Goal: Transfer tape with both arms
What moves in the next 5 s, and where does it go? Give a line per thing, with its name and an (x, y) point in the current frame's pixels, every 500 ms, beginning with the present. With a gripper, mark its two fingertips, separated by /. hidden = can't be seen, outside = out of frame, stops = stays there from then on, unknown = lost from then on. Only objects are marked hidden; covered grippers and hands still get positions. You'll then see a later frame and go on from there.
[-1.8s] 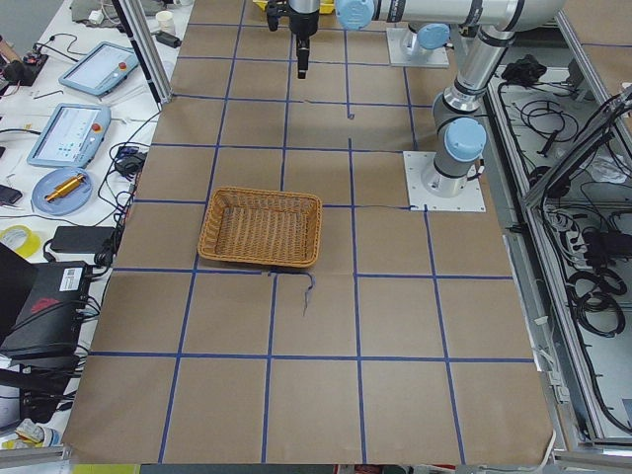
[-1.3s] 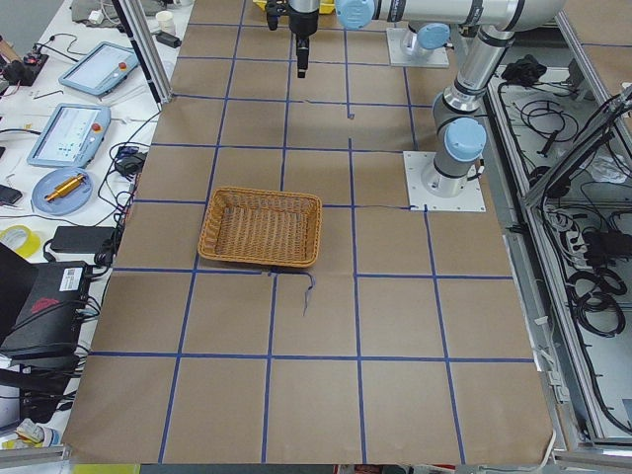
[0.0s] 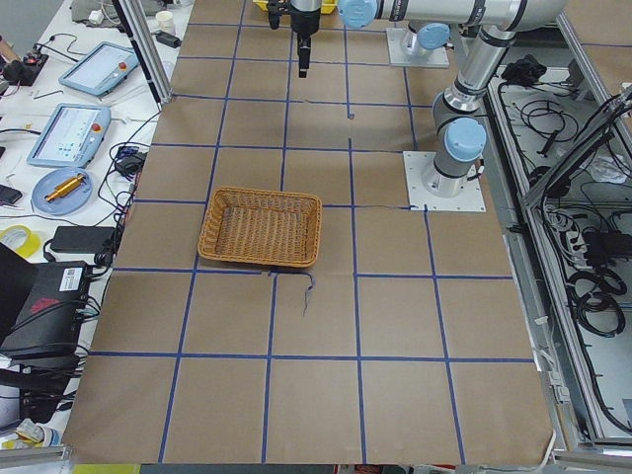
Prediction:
robot's right gripper: outside outside outside outside outside outside outside outside outside outside (287, 4)/(287, 1)

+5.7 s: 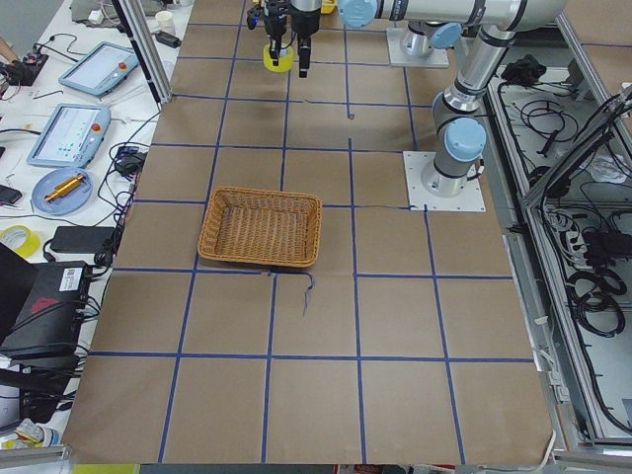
yellow tape roll: (278, 58) (278, 74) (277, 90) (276, 99) (276, 99) (276, 99) (276, 99) (276, 98) (275, 98) (275, 126) (275, 153)
robot's left gripper: (303, 78)/(302, 59) (303, 78)/(302, 59) (303, 79)/(302, 59) (304, 79)/(302, 59) (300, 82)/(297, 63) (291, 90)/(282, 72) (287, 102)/(276, 87) (290, 111)/(282, 100) (280, 101)/(278, 97) (272, 112)/(272, 108) (269, 163)/(271, 158)
robot's right gripper: (278, 68)/(279, 64) (275, 95)/(276, 92) (276, 106)/(277, 103) (274, 86)/(278, 73) (281, 29)/(283, 16) (302, 8)/outside (304, 3)/outside (307, 1)/outside stops

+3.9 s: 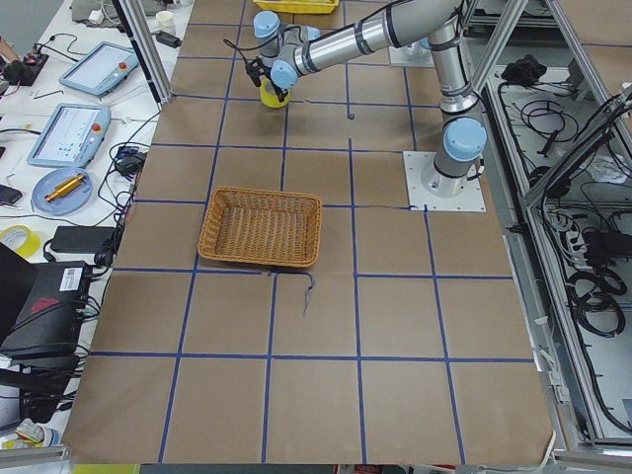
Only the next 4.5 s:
yellow tape roll: (275, 94) (275, 122) (275, 149) (274, 188) (273, 226) stops
robot's left gripper: (283, 102)/(281, 99) (273, 108)/(272, 104) (270, 153)/(271, 148) (260, 211)/(263, 206) (263, 238)/(267, 232) (262, 226)/(273, 204) (269, 146)/(278, 125) (285, 85)/(289, 67) (294, 70)/(298, 52) (296, 69)/(299, 51)

